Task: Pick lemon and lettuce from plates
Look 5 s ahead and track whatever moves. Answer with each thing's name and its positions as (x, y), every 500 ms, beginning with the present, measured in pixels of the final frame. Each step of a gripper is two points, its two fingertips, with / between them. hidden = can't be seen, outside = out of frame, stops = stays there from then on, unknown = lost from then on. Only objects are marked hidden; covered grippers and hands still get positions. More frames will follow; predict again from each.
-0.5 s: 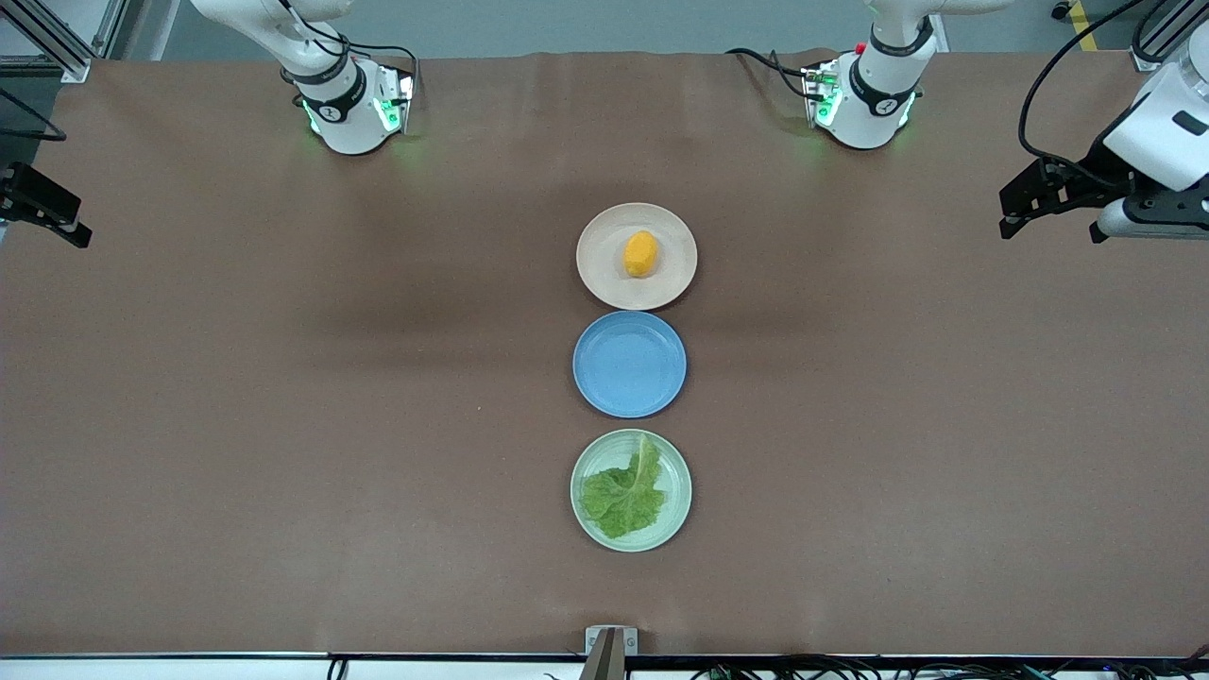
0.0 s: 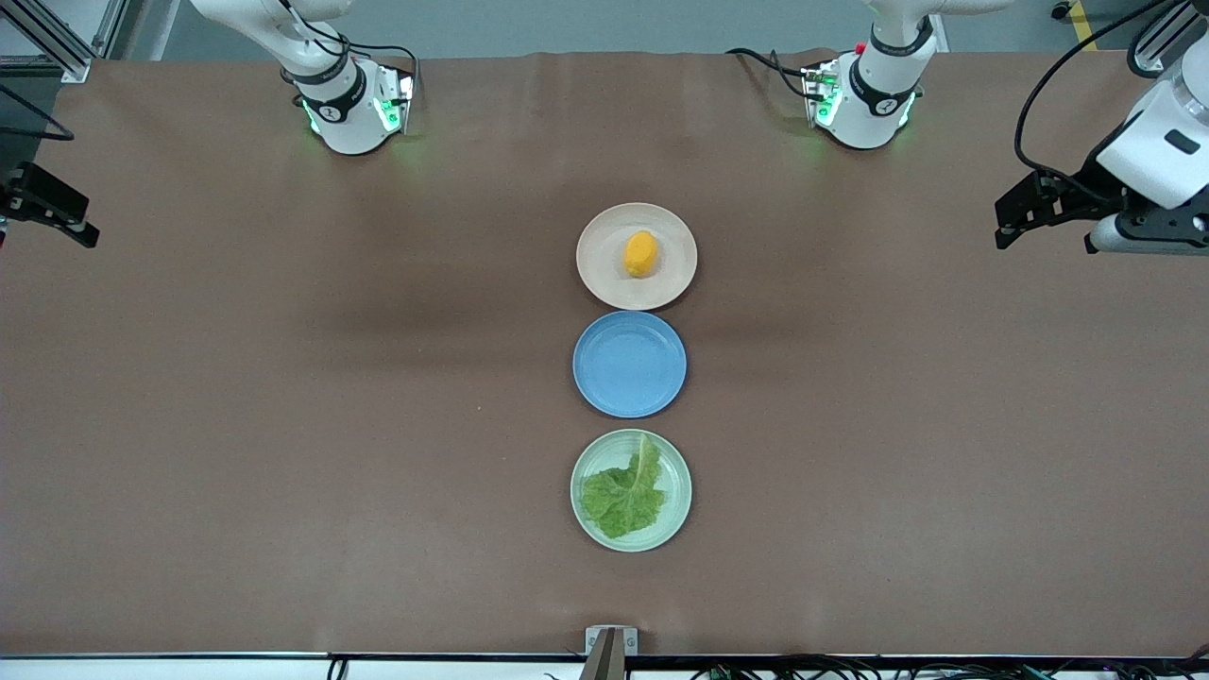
yellow lemon: (640, 253) (640, 253) (640, 253) (640, 253) (640, 253) (640, 253) (640, 253) (640, 253) hidden (291, 283) (227, 315)
green lettuce leaf: (623, 491) (623, 491) (623, 491) (623, 491) (623, 491) (623, 492) (646, 509) (743, 497) (836, 463) (863, 449) (867, 446)
robot's left gripper: (1001, 243)/(1084, 247) (860, 361)/(931, 376) (682, 430)/(742, 443) (631, 448)/(684, 463) (615, 449)/(661, 460) (629, 458)/(645, 462) (643, 472)/(647, 473) (784, 460)/(788, 460) (848, 417)/(851, 417) (878, 412)/(900, 408) (929, 427)/(988, 416)
robot's right gripper: (6, 244)/(94, 241) (246, 247)/(322, 248) (505, 260)/(567, 266) (575, 254)/(626, 259) (596, 248)/(644, 253) (614, 245)/(659, 250) (626, 254)/(655, 258) (607, 253)/(638, 258) (441, 257)/(479, 261) (257, 284)/(295, 284) (209, 322)/(243, 322)

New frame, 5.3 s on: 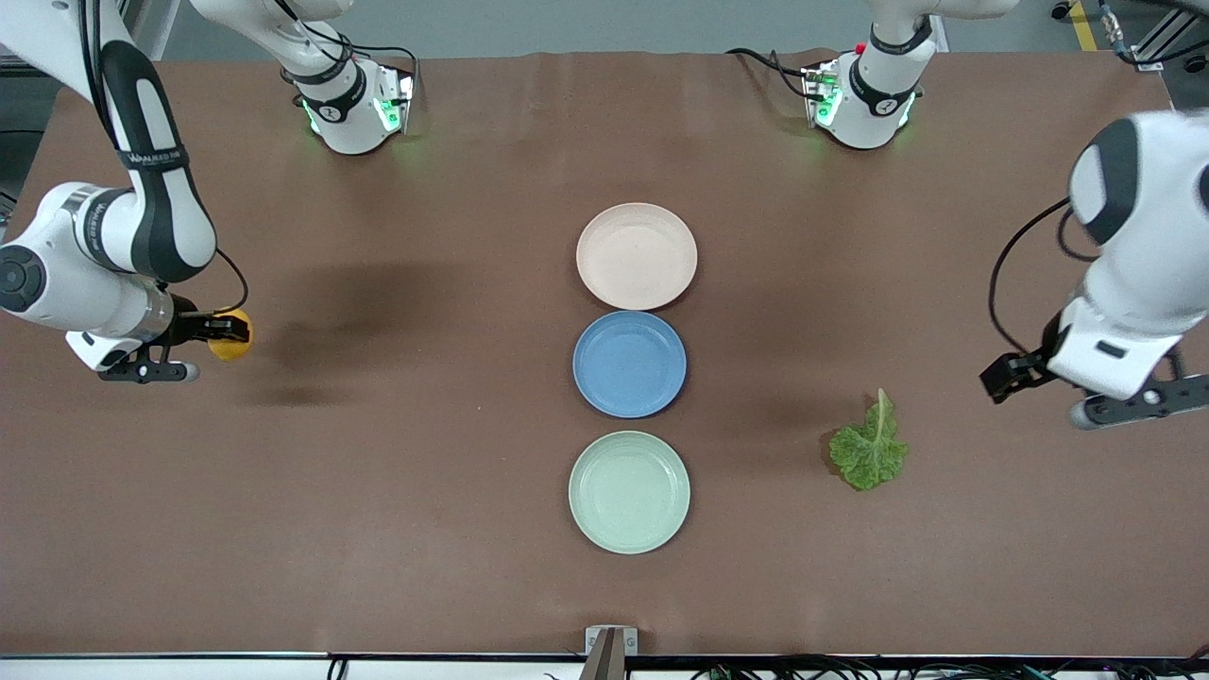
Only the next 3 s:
robot's left gripper: (995, 400)/(1067, 385) (1032, 309)/(1114, 296) (1047, 231)/(1126, 230) (1013, 205)/(1093, 208) (1008, 210)/(1091, 213) (1013, 202)/(1097, 204) (1015, 208)/(1101, 210)
robot's right gripper: (211, 337)/(244, 337) (219, 357)/(249, 357) (216, 356)/(255, 358) (164, 331)/(216, 333) (144, 258)/(204, 261) (85, 245)/(156, 248) (58, 243)/(133, 247)

